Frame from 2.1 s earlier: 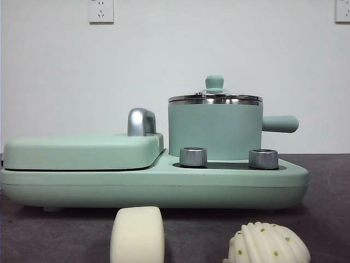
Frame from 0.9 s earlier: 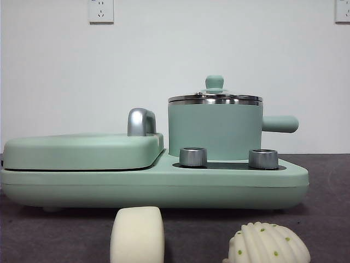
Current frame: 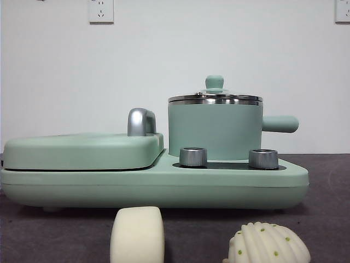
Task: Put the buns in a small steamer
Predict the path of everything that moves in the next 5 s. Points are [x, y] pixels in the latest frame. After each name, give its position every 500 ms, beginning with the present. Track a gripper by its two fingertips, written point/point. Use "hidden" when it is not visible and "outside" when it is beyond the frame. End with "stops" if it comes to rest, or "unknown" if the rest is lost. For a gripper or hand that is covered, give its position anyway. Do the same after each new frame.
glass lid with green knob: [215, 93] [215, 93] [215, 93] [215, 93] [215, 93] [215, 93] [216, 93] [213, 87] [204, 69] [154, 72] [113, 77]
left gripper: outside [93, 15]/[122, 0] [144, 34]/[180, 1] [165, 57]/[203, 26] [187, 71]/[226, 47] [194, 80]/[228, 68] [205, 89]/[228, 84] [206, 82]/[222, 80] [197, 61]/[213, 59] [148, 65]/[163, 63] [108, 70]/[122, 69]

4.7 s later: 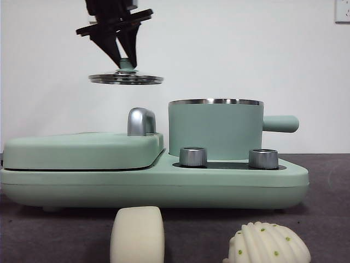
glass lid with green knob: [126, 76] [102, 77] hidden hidden [97, 78] [97, 78] [97, 78] [97, 78] [97, 78] [98, 78] [100, 78]
plain white rectangular bun: [137, 238] [137, 238] [137, 238] [140, 227] [165, 125] hidden hidden hidden hidden hidden hidden
left gripper: [121, 68]/[135, 67] [97, 71]/[111, 70] [93, 71]/[107, 70] [93, 71]/[107, 70] [92, 71]/[107, 70] [91, 71]/[106, 70] [91, 71]/[106, 70] [91, 71]/[106, 70] [91, 71]/[106, 70] [93, 71]/[108, 70] [95, 71]/[110, 70]
right gripper: outside [140, 41]/[214, 97] [87, 219]/[187, 217] [112, 209]/[164, 206] [154, 111]/[178, 110] [189, 84]/[204, 84] [192, 108]/[214, 110] [192, 84]/[225, 91] [225, 27]/[264, 45] [256, 62]/[311, 86] [246, 192]/[313, 195]

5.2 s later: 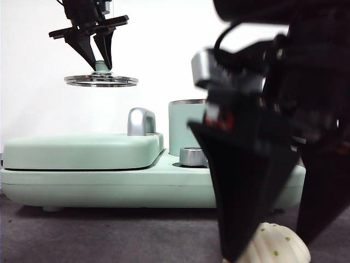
glass lid with green knob: [101, 78] [101, 78] [101, 78] [101, 78] [101, 78] [103, 78] [120, 77] [170, 72] [203, 68] [218, 66] [216, 75]
ridged bun with green specks: [268, 247] [274, 238] [241, 84] [229, 67] hidden hidden hidden hidden hidden hidden hidden
left gripper: [96, 71]/[110, 70] [96, 71]/[110, 70] [96, 71]/[110, 70] [96, 71]/[110, 70] [96, 71]/[110, 70] [98, 71]/[112, 69] [114, 69]/[129, 68] [162, 64]/[178, 62] [194, 60]/[212, 57] [208, 57]/[227, 54] [206, 66]/[225, 64]
right gripper: [230, 261]/[300, 245] [263, 258]/[303, 237] [229, 93]/[261, 88] [220, 88]/[242, 87] [220, 119]/[244, 118] [214, 100]/[251, 102] [226, 29]/[262, 36] outside outside outside outside

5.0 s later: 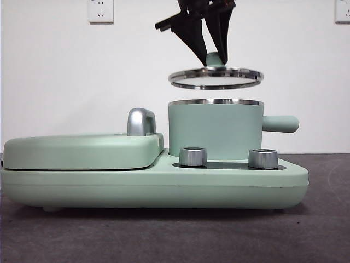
glass lid with green knob: [215, 76] [217, 88] [217, 93] stops
left gripper: [206, 66]/[225, 64] [208, 80]/[227, 78] [208, 87]/[226, 85] [205, 88]/[231, 84] [203, 88]/[240, 80] outside outside outside outside outside outside

